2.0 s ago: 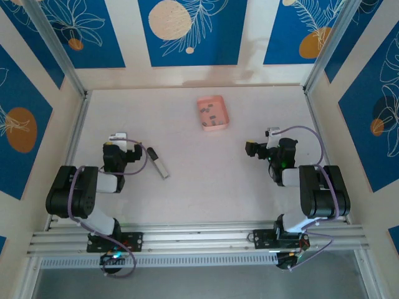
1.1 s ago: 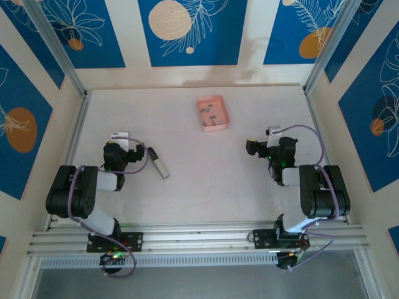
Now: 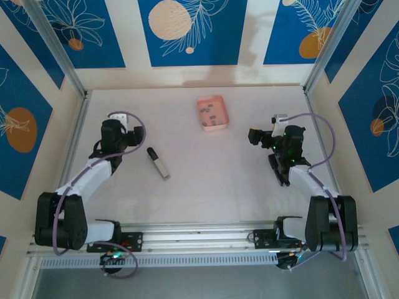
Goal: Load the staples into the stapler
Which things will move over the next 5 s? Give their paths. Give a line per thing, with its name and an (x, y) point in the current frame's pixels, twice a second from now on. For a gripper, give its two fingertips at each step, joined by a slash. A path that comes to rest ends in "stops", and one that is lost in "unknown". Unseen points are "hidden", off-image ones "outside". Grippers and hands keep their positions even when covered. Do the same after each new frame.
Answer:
light grey stapler with dark tip: (158, 163) (158, 163) (158, 163) (158, 163) (158, 164) (160, 161) (170, 154) (173, 155) (175, 157) (175, 159) (174, 162)
robot's left gripper: (121, 129)/(139, 128) (138, 149)/(152, 144) (143, 160)/(157, 154) (147, 156)/(158, 150) (151, 155)/(156, 153) (151, 146)/(157, 144) (167, 140)/(171, 141) (174, 144)/(176, 149) (176, 149)/(177, 156) stops
robot's right gripper: (252, 129)/(272, 128) (215, 156)/(234, 159) (200, 166)/(220, 168) (197, 168)/(217, 169) (197, 168)/(217, 169) (198, 159)/(217, 160) (199, 153)/(216, 154) (190, 153)/(205, 151) (185, 155)/(197, 152) (186, 150)/(196, 150) (187, 152)/(195, 153)

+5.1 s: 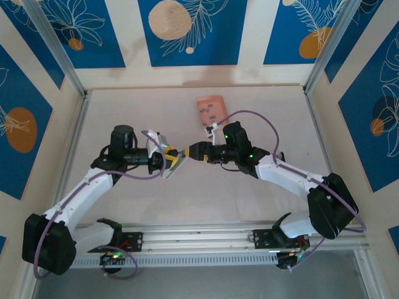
light grey stapler with dark tip: (173, 163) (175, 161) (173, 153) (177, 150) (180, 148) (182, 147) (186, 151) (193, 159) (197, 165) (197, 167) (196, 169)
robot's left gripper: (177, 153)/(178, 158) (176, 147)/(178, 152) (178, 135)/(180, 141) (178, 128)/(180, 135) (181, 129)/(182, 136) (184, 129)/(184, 136) (186, 131)/(186, 138) (178, 123)/(184, 140) (155, 128)/(169, 136) (152, 137)/(167, 144) (152, 139)/(167, 146)
robot's right gripper: (187, 153)/(195, 154) (195, 160)/(204, 164) (197, 172)/(207, 175) (199, 156)/(212, 150) (194, 161)/(196, 144) (182, 163)/(180, 147) (178, 154)/(178, 152) (189, 154)/(190, 152) (198, 169)/(201, 168) (195, 166)/(199, 166) (190, 165)/(199, 164)

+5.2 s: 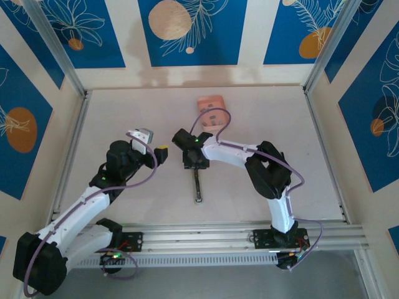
black stapler: (279, 169) (279, 169) (279, 169) (279, 169) (279, 169) (279, 169) (279, 165) (273, 160) (239, 165) (216, 166) (207, 161)
robot's left gripper: (152, 139)/(167, 146) (151, 140)/(166, 146) (149, 140)/(164, 146) (149, 142)/(165, 147) (157, 143)/(171, 150) (158, 143)/(172, 149) (162, 145)/(175, 151) (169, 143)/(182, 150) (185, 146)/(195, 155) (196, 149)/(205, 160) (198, 152)/(206, 162)
robot's right gripper: (191, 165)/(199, 165) (192, 167)/(198, 167) (190, 159)/(196, 158) (199, 153)/(212, 150) (268, 157)/(287, 161) (268, 164)/(290, 165) (271, 162)/(282, 162) (273, 145)/(282, 146) (239, 152)/(245, 155) (216, 153)/(221, 155) (206, 148)/(211, 150)

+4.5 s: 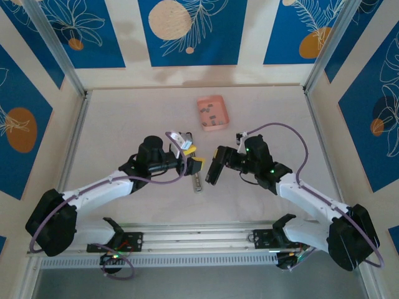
black stapler: (216, 166) (207, 161) (206, 156) (205, 154) (205, 153) (205, 153) (208, 157) (210, 158) (211, 158) (211, 158) (208, 163)
robot's left gripper: (196, 149)/(205, 160) (198, 152)/(206, 162) (199, 154)/(205, 161) (201, 154)/(206, 159) (203, 153)/(204, 155) (199, 154)/(201, 157) (203, 159)/(203, 162) (204, 157)/(205, 161) (205, 158)/(205, 162) (205, 154)/(205, 164) (200, 153)/(202, 171)
robot's right gripper: (216, 153)/(221, 155) (206, 148)/(211, 150) (205, 143)/(210, 146) (204, 143)/(209, 146) (203, 141)/(209, 143) (215, 140)/(224, 137) (229, 149)/(233, 135) (221, 161)/(222, 146) (217, 160)/(216, 149) (216, 157)/(215, 149) (211, 164)/(212, 156)

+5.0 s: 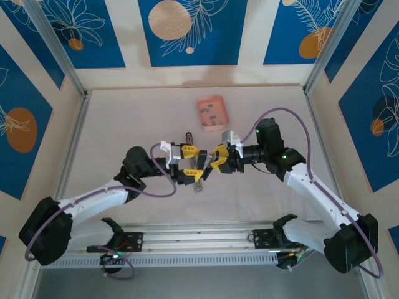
black stapler: (208, 163) (203, 171) (199, 175) (195, 175) (193, 174) (193, 174) (194, 174) (196, 172) (197, 167) (198, 163) (200, 161)
robot's left gripper: (200, 153)/(202, 171) (199, 163)/(200, 177) (199, 167)/(199, 174) (196, 167)/(197, 173) (191, 168)/(193, 174) (191, 168)/(193, 174) (191, 167)/(192, 173) (194, 159)/(196, 165) (198, 148)/(199, 155) (199, 146)/(200, 153) (201, 142)/(202, 149)
robot's right gripper: (211, 164)/(212, 155) (206, 175)/(205, 166) (205, 175)/(204, 166) (202, 173)/(204, 159) (196, 172)/(204, 168) (201, 170)/(206, 169) (215, 171)/(219, 173) (219, 175)/(225, 177) (221, 172)/(229, 174) (212, 177)/(219, 165) (206, 173)/(210, 162)

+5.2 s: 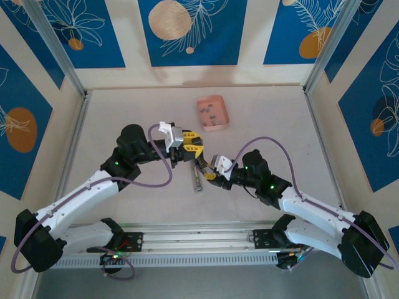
black stapler: (200, 160) (201, 158) (206, 157) (206, 157) (206, 158) (208, 159) (228, 164) (236, 159) (244, 157) (247, 158) (250, 158)
robot's left gripper: (202, 140)/(203, 146) (203, 137)/(205, 143) (203, 137)/(205, 143) (204, 138)/(205, 145) (205, 140)/(206, 146) (199, 128)/(205, 148) (176, 128)/(192, 143) (172, 133)/(189, 146) (173, 135)/(189, 149) (177, 138)/(192, 151) (180, 138)/(195, 152)
robot's right gripper: (205, 174)/(208, 166) (203, 177)/(206, 169) (219, 172)/(224, 161) (214, 165)/(216, 151) (203, 166)/(202, 157) (205, 160)/(205, 158) (225, 161)/(228, 160) (237, 153)/(240, 153) (243, 152)/(246, 152) (242, 155)/(252, 154) (247, 154)/(253, 154)

